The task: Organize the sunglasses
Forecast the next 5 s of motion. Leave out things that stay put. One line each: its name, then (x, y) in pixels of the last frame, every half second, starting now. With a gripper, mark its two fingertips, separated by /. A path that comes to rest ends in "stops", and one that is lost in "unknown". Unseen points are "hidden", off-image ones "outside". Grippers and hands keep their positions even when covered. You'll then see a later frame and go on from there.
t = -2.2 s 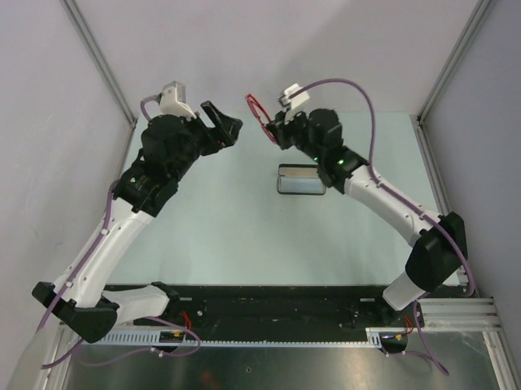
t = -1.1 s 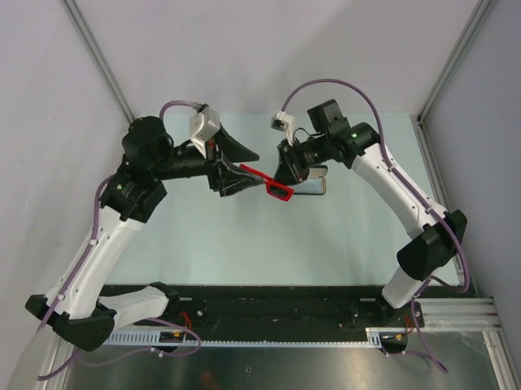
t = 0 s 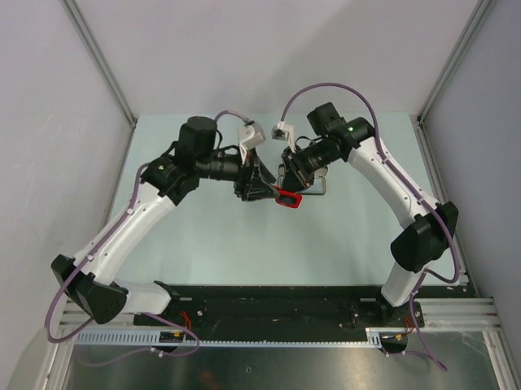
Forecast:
red sunglasses: (275, 194) (274, 213) (272, 220) (272, 224) (271, 226) (272, 227) (268, 224) (262, 208) (265, 194) stops
robot's left gripper: (277, 181)/(280, 194) (272, 202)/(276, 213) (272, 215)/(275, 228) (271, 219)/(273, 230) (272, 226)/(273, 229) (273, 229)/(274, 230) (271, 228)/(271, 229) (263, 208)/(264, 209) (269, 194)/(270, 195) stops
robot's right gripper: (279, 196)/(279, 195) (279, 214)/(280, 214) (277, 220)/(278, 219) (277, 223)/(278, 222) (278, 224)/(278, 223) (278, 224)/(278, 223) (279, 216)/(284, 209) (319, 168)/(335, 171) (324, 180)/(329, 185) (324, 189)/(329, 193) (326, 189)/(327, 190)

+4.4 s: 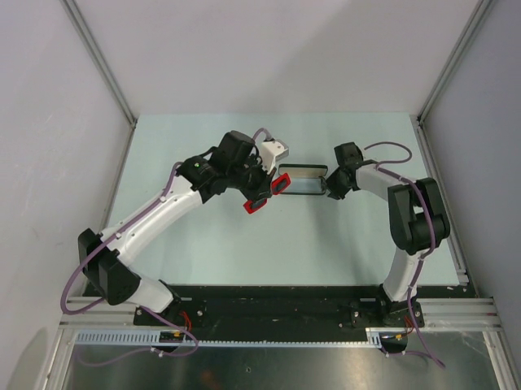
red sunglasses: (267, 193) (267, 193) (266, 193) (265, 194) (263, 196) (263, 199) (272, 205) (280, 213) (277, 213) stops
dark glasses case: (302, 180) (301, 177) (301, 174) (293, 182) (280, 198) (271, 210) stops
robot's left gripper: (270, 193)/(271, 194) (270, 193)/(271, 194) (270, 193)/(271, 194) (266, 189)/(266, 190) (263, 189)/(264, 190) (265, 199)/(266, 200) (276, 205)/(277, 206) (283, 212)/(284, 213) (280, 211)/(281, 211) (277, 215)/(278, 216) (277, 215)/(278, 216)
robot's right gripper: (324, 190)/(329, 194) (325, 188)/(328, 191) (323, 186)/(323, 186) (311, 190)/(311, 190) (294, 203)/(294, 203) (288, 203)/(297, 198) (329, 172)/(336, 173) (336, 178)/(344, 180) stops

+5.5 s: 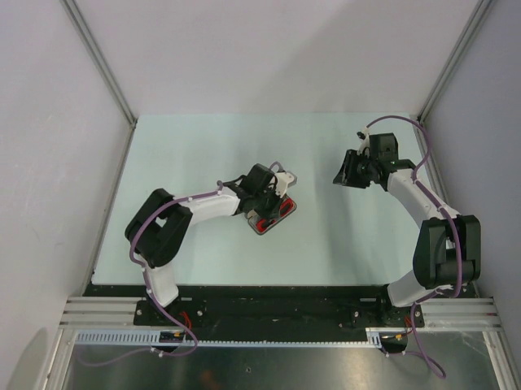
robot's left gripper: (277, 215)/(278, 216) (275, 213)/(280, 218) (273, 212)/(282, 220) (270, 209)/(282, 219) (269, 211)/(284, 222) (266, 208)/(284, 219) (262, 201)/(282, 210) (246, 215)/(252, 216) (241, 221)/(245, 221) (243, 221)/(248, 222) (246, 223)/(251, 223)
robot's right gripper: (334, 181)/(342, 183) (332, 182)/(340, 183) (325, 184)/(335, 185) (325, 184)/(335, 185) (325, 185)/(334, 186) (315, 189)/(325, 190) (292, 196)/(300, 196) (287, 195)/(288, 194) stops

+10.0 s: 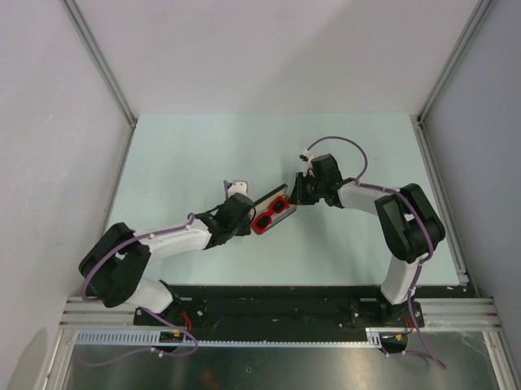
robot's left gripper: (240, 224)/(248, 224) (245, 229)/(253, 230) (244, 226)/(254, 228) (243, 224)/(257, 226) (242, 221)/(253, 222) (233, 202)/(250, 203) (240, 181)/(256, 179) (250, 193)/(264, 192) (257, 198)/(266, 198) (263, 201)/(270, 202) (268, 206)/(276, 207)
robot's right gripper: (288, 202)/(290, 202) (289, 199)/(290, 199) (289, 198)/(291, 198) (287, 202)/(289, 202) (288, 201)/(291, 201) (292, 186)/(302, 186) (308, 206)/(309, 206) (297, 222)/(297, 222) (287, 218)/(289, 219) stops

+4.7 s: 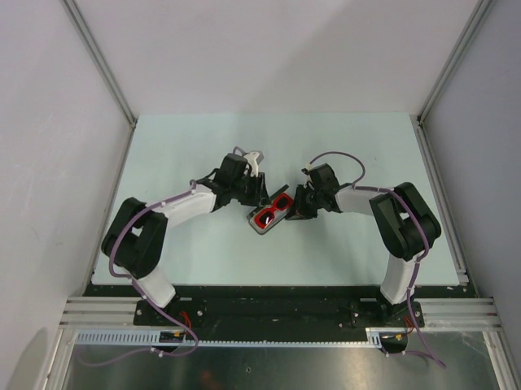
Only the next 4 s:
dark glasses case: (271, 210) (272, 211) (272, 212) (272, 212) (271, 212) (267, 212) (258, 211) (250, 210) (245, 210)
robot's left gripper: (264, 202)/(271, 203) (273, 218)/(281, 220) (272, 216)/(280, 218) (260, 195)/(282, 206) (262, 202)/(282, 215) (256, 207)/(275, 214) (234, 210)/(260, 210) (213, 179)/(242, 179) (173, 167)/(206, 165)
robot's right gripper: (286, 218)/(287, 218) (287, 216)/(288, 217) (297, 211)/(302, 213) (300, 208)/(313, 211) (313, 206)/(325, 210) (315, 206)/(327, 209) (313, 206)/(328, 211) (330, 187)/(355, 197) (376, 166)/(402, 181)

